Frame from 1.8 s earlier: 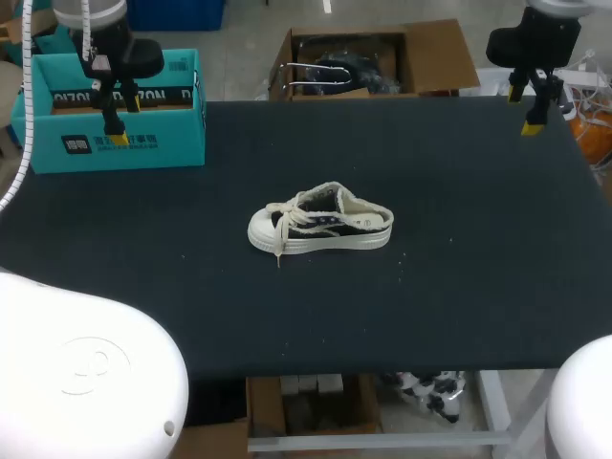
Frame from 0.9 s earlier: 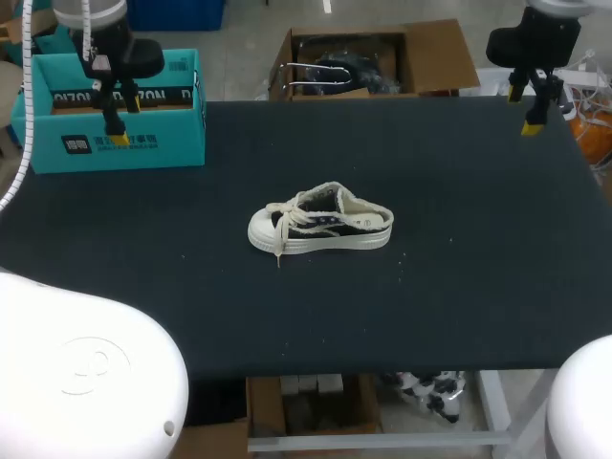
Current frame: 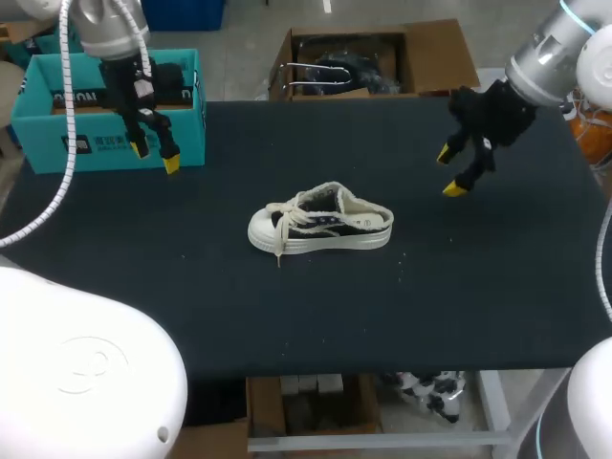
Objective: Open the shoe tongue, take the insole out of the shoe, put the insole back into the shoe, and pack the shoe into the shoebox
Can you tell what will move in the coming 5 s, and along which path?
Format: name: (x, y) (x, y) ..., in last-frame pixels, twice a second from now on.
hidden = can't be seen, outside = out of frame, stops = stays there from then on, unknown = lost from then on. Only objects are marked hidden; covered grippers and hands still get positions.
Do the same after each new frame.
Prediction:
robot's left gripper: (157, 155) (171, 158) (212, 165) (241, 170) (253, 172) (260, 174) (278, 172) (319, 181) (334, 189) (332, 193) (314, 180)
robot's right gripper: (449, 172) (449, 175) (424, 194) (399, 214) (384, 224) (371, 226) stops

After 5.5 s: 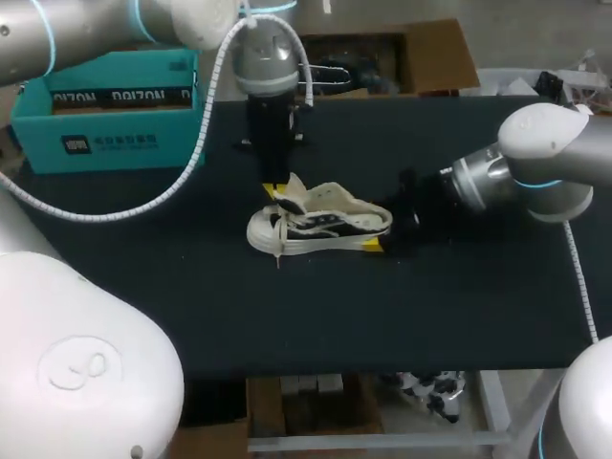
robot's left gripper: (275, 189) (269, 187) (282, 157) (294, 155) (320, 174) (326, 192) (330, 213) (330, 231) stops

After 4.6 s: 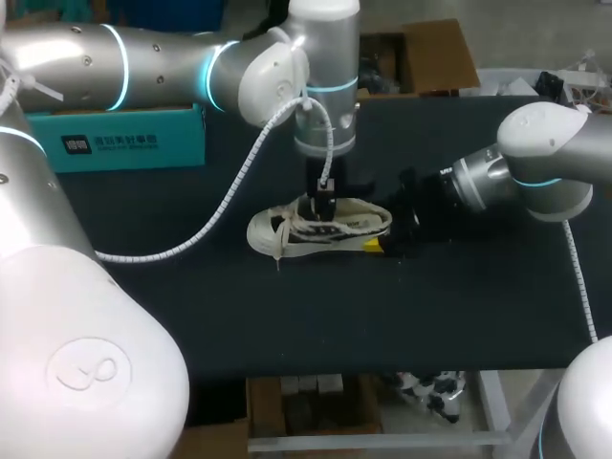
blue and white insole: (324, 228) (324, 228) (324, 228) (323, 226) (320, 217) (320, 215) (323, 218) (326, 221) stops
robot's left gripper: (327, 231) (327, 231) (327, 229) (325, 228) (318, 218) (317, 209) (341, 204) (362, 215) (373, 219) (373, 210) (368, 207)

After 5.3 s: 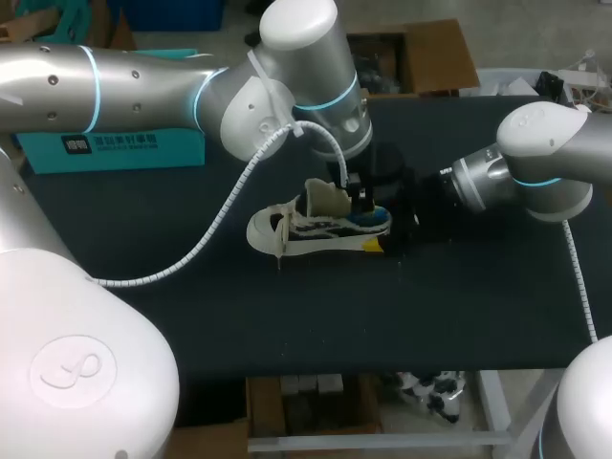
blue and white insole: (331, 221) (339, 213) (348, 221) (349, 221) (360, 211) (369, 190) (370, 161) (322, 126) (250, 122) (212, 134) (182, 148)
robot's left gripper: (370, 205) (373, 199) (383, 213) (378, 216) (380, 202) (383, 178) (377, 142) (320, 91) (241, 85) (170, 98) (145, 116)
robot's right gripper: (368, 229) (368, 229) (368, 229) (368, 229) (368, 229) (375, 227) (406, 216) (413, 187) (389, 164) (361, 171) (340, 182)

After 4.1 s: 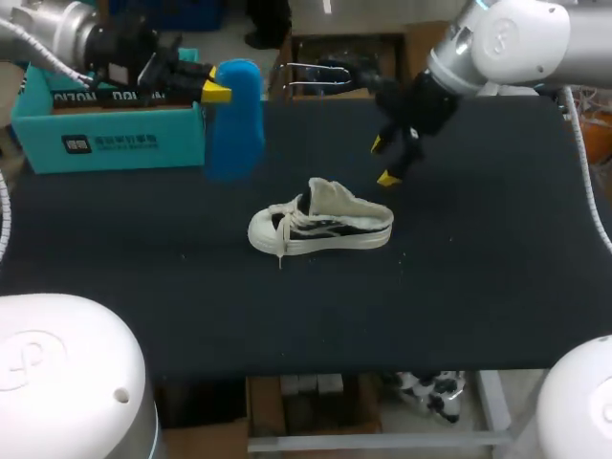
black and white canvas shoe: (320, 223) (320, 223) (320, 223) (321, 223) (324, 222) (326, 221) (332, 235) (339, 247) stops
blue and white insole: (235, 122) (206, 137) (177, 151) (157, 161) (176, 153) (195, 146) (235, 137) (254, 135) (254, 140) (250, 142) (265, 148)
robot's left gripper: (223, 86) (162, 101) (140, 117) (138, 127) (141, 126) (172, 107) (220, 98) (238, 95) (238, 97) (230, 97) (233, 107)
robot's right gripper: (383, 162) (355, 174) (338, 184) (333, 189) (333, 191) (342, 191) (349, 210) (359, 223) (370, 223) (375, 223) (383, 225)

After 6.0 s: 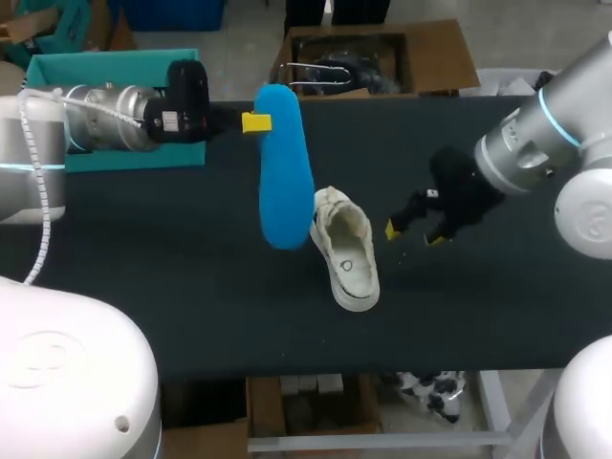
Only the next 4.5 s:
blue and white insole: (285, 169) (289, 168) (289, 168) (289, 168) (289, 168) (289, 168) (298, 171) (307, 174) (336, 189) (350, 197)
robot's left gripper: (263, 119) (270, 117) (270, 118) (270, 118) (270, 118) (270, 118) (270, 118) (282, 132) (315, 156) (329, 167)
robot's right gripper: (415, 234) (415, 235) (404, 243) (398, 233) (401, 231) (390, 228) (388, 229) (381, 225) (377, 234) (376, 232)

